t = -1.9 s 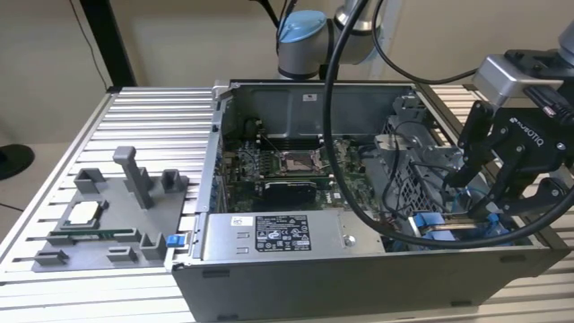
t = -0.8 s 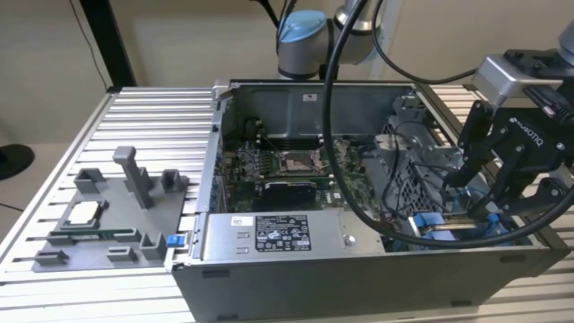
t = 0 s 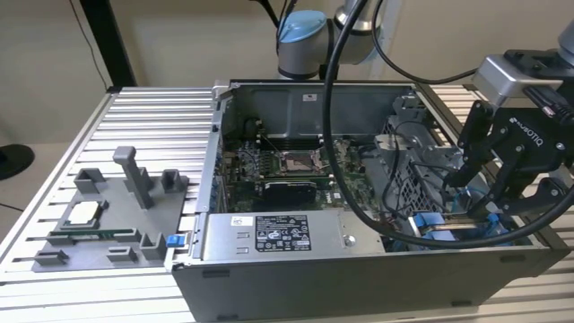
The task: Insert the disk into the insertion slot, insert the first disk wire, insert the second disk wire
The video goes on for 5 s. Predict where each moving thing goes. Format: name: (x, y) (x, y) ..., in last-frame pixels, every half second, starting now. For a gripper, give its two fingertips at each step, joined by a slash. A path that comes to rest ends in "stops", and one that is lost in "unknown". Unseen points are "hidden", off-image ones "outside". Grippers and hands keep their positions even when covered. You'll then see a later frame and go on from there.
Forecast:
gripper: (452, 166)/(489, 224) (456, 160)/(494, 218) (458, 154)/(496, 211) (458, 152)/(494, 209) (450, 150)/(484, 205) (448, 149)/(480, 205) (444, 141)/(473, 198) (445, 138)/(471, 195) (447, 140)/(473, 197) (454, 173)/(454, 173) (454, 173)/(454, 173)

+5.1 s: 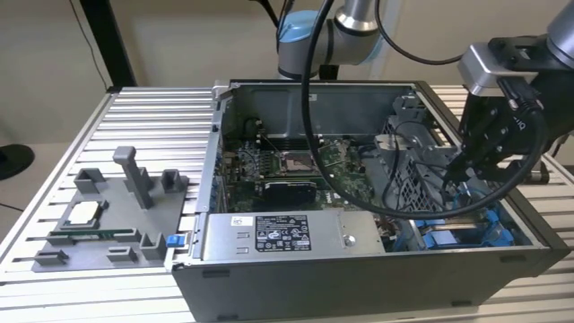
black disk cable: (431, 169) (432, 171) (433, 173) (434, 175) (435, 176) (436, 178) (437, 179) (439, 181) (442, 185) (445, 189) (448, 192)
gripper: (454, 173)/(454, 173) (457, 179)/(457, 179) (463, 189)/(463, 189) (467, 197)/(467, 197) (468, 198)/(468, 198) (468, 198)/(468, 198) (470, 203)/(470, 203) (472, 207)/(472, 207) (476, 212)/(476, 212) (481, 219)/(481, 219) (485, 225)/(485, 225)

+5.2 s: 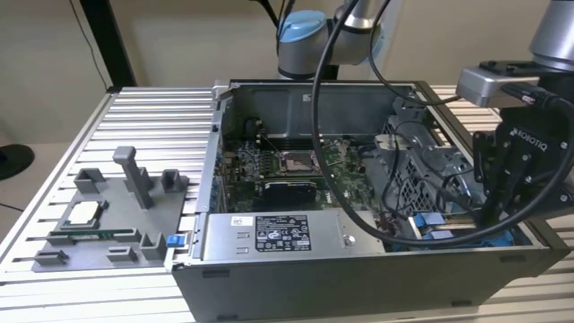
black disk cable: (448, 194) (451, 197) (452, 198) stops
gripper: (487, 228)/(487, 228) (491, 233)/(491, 233) (495, 238)/(495, 238) (498, 243)/(498, 243) (502, 247)/(502, 247) (505, 250)/(505, 250) (509, 253)/(509, 253) (513, 257)/(513, 257) (514, 257)/(514, 257) (512, 256)/(512, 256) (506, 249)/(506, 249)

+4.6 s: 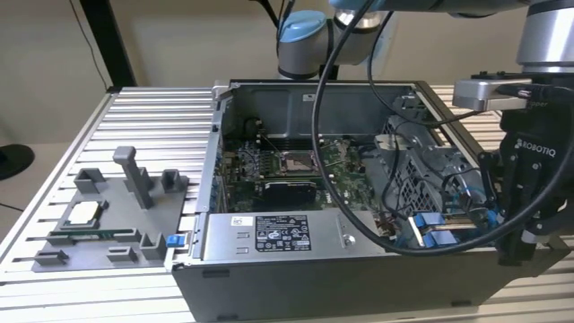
black disk cable: (457, 203) (454, 200) (451, 195) (448, 188) (442, 182) (439, 178) (437, 174) (441, 170) (444, 169) (447, 169) (449, 170)
gripper: (512, 255)/(512, 255) (503, 247)/(503, 247) (492, 236)/(492, 236) (482, 225)/(482, 225) (474, 214)/(474, 214) (467, 204)/(467, 204) (466, 194)/(466, 194) (472, 191)/(472, 191) (472, 190)/(472, 190) (477, 197)/(477, 197) (476, 202)/(476, 202)

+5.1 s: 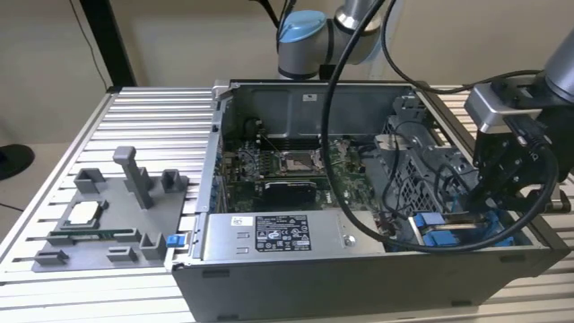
gripper: (475, 203)/(475, 203) (474, 206)/(474, 206) (474, 207)/(474, 207) (474, 207)/(474, 207) (474, 208)/(474, 208) (474, 208)/(474, 208) (474, 209)/(474, 209) (473, 209)/(473, 209) (470, 212)/(470, 212) (462, 178)/(492, 233) (470, 166)/(503, 222)

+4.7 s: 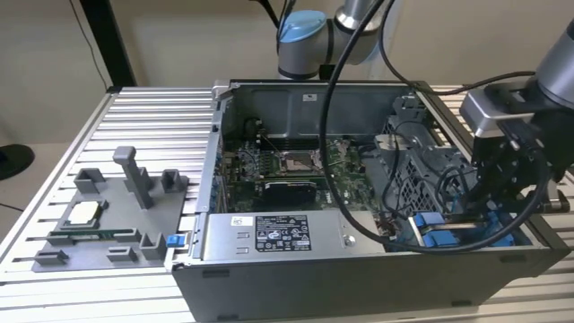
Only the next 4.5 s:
gripper: (465, 173)/(497, 229) (472, 163)/(506, 219) (481, 161)/(517, 217) (492, 159)/(529, 214) (499, 158)/(537, 214) (497, 160)/(535, 215) (497, 161)/(535, 216) (496, 161)/(533, 216) (494, 163)/(530, 218) (492, 161)/(526, 216)

